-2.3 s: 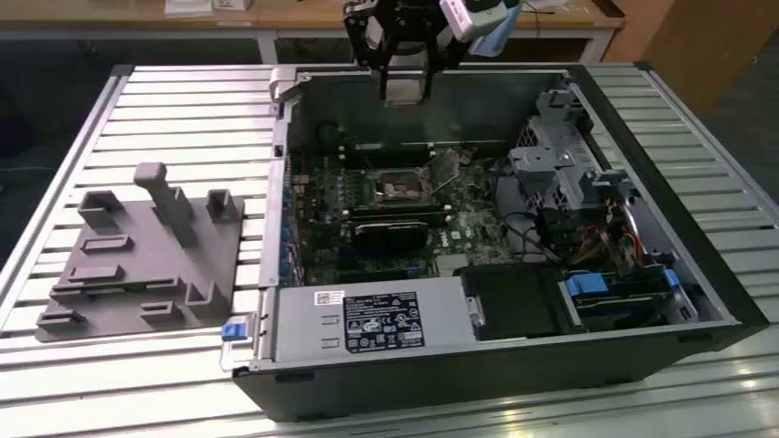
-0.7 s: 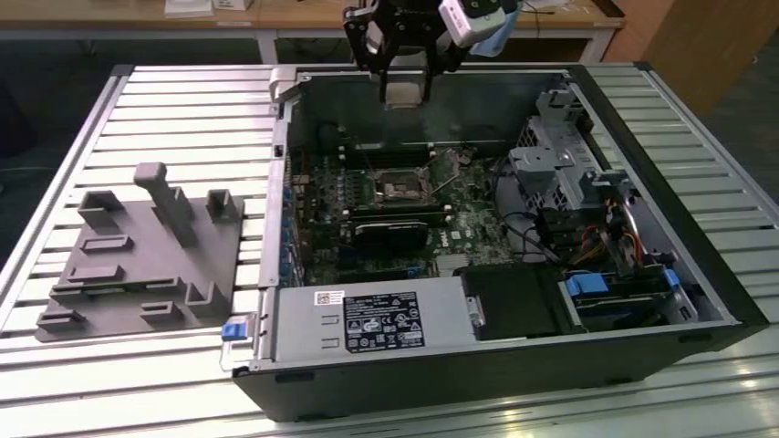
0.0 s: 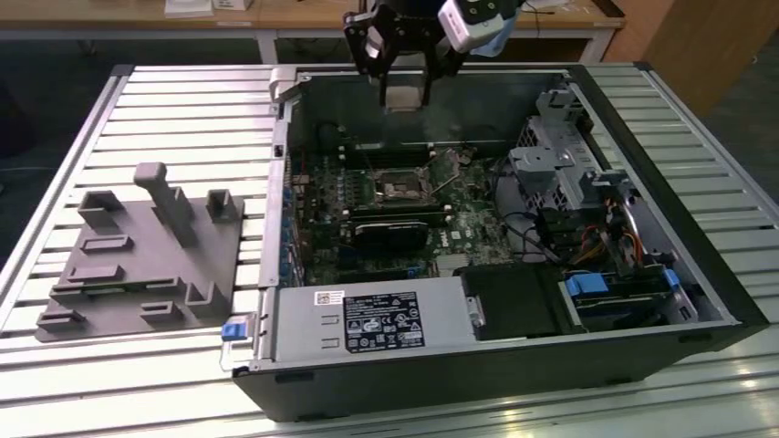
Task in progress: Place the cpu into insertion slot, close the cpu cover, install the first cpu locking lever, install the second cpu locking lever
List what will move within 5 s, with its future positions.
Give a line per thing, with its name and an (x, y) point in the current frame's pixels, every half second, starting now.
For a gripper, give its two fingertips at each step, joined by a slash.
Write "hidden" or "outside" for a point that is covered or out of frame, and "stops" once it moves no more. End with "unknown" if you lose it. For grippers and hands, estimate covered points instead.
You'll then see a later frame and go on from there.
silver CPU chip: (403, 99) (403, 101) (403, 104) (403, 107) (403, 109) (402, 112) (402, 115) (402, 117) (402, 120) (402, 123) (401, 127)
gripper: (421, 114)/(387, 114) (421, 116)/(387, 116) (420, 118)/(387, 119) (420, 120)/(387, 121) (420, 122)/(386, 123) (419, 125)/(386, 125) (419, 127)/(386, 128) (419, 130)/(386, 130) (419, 132)/(386, 132) (418, 135)/(386, 135) (417, 139)/(385, 140)

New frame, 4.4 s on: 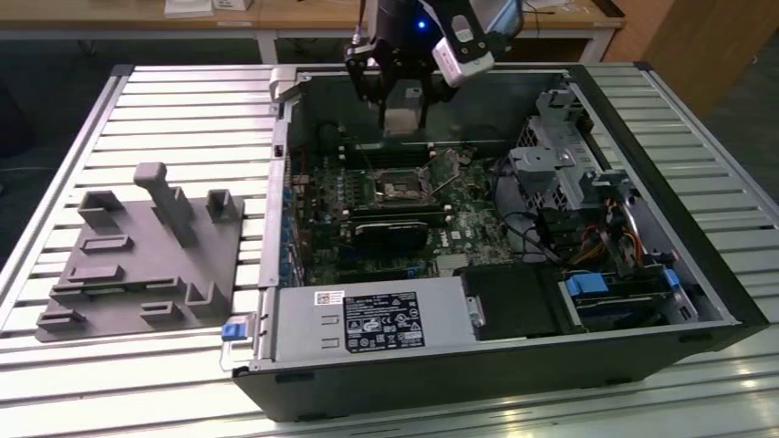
silver CPU chip: (402, 122) (401, 126) (401, 131) (401, 136) (400, 138) (400, 139) stops
gripper: (418, 134)/(386, 135) (418, 138)/(385, 139) (417, 143)/(385, 144) (416, 147)/(385, 147) (416, 149)/(385, 149) (417, 151)/(386, 149) (418, 153)/(387, 149) (419, 155)/(388, 149) stops

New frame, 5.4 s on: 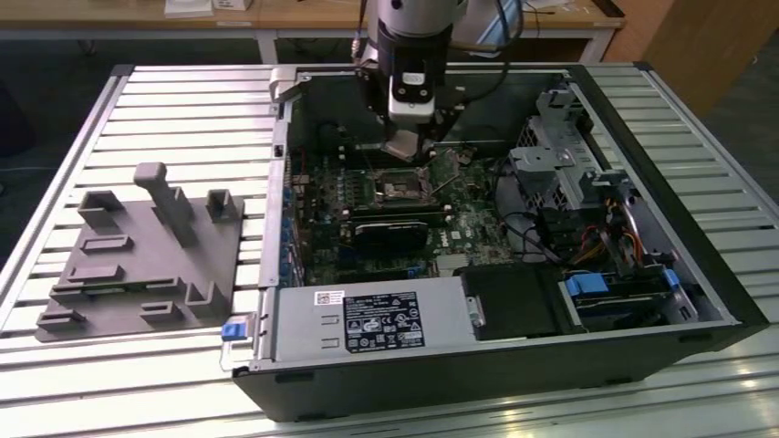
gripper: (421, 162)/(394, 148) (421, 163)/(396, 149) (421, 165)/(397, 149) (421, 167)/(399, 149) (420, 169)/(401, 150) (420, 170)/(403, 150) (419, 172)/(405, 151) (419, 174)/(406, 152) (418, 175)/(408, 153) stops

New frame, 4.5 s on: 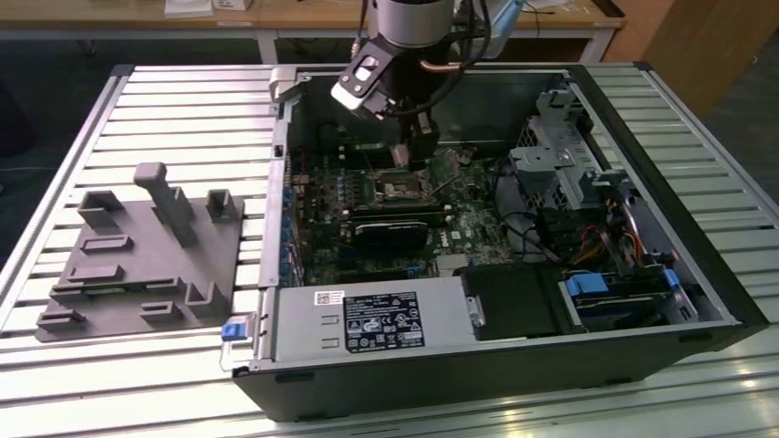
silver CPU chip: (407, 155) (407, 158) (407, 161) (407, 164) (407, 169) (407, 173) (407, 176) (407, 178) stops
gripper: (417, 177)/(410, 154) (416, 180)/(410, 157) (415, 182)/(410, 159) (414, 185)/(410, 163) (413, 190)/(409, 167) (412, 193)/(408, 171) (411, 196)/(407, 173) (411, 198)/(406, 175) (409, 198)/(405, 176) stops

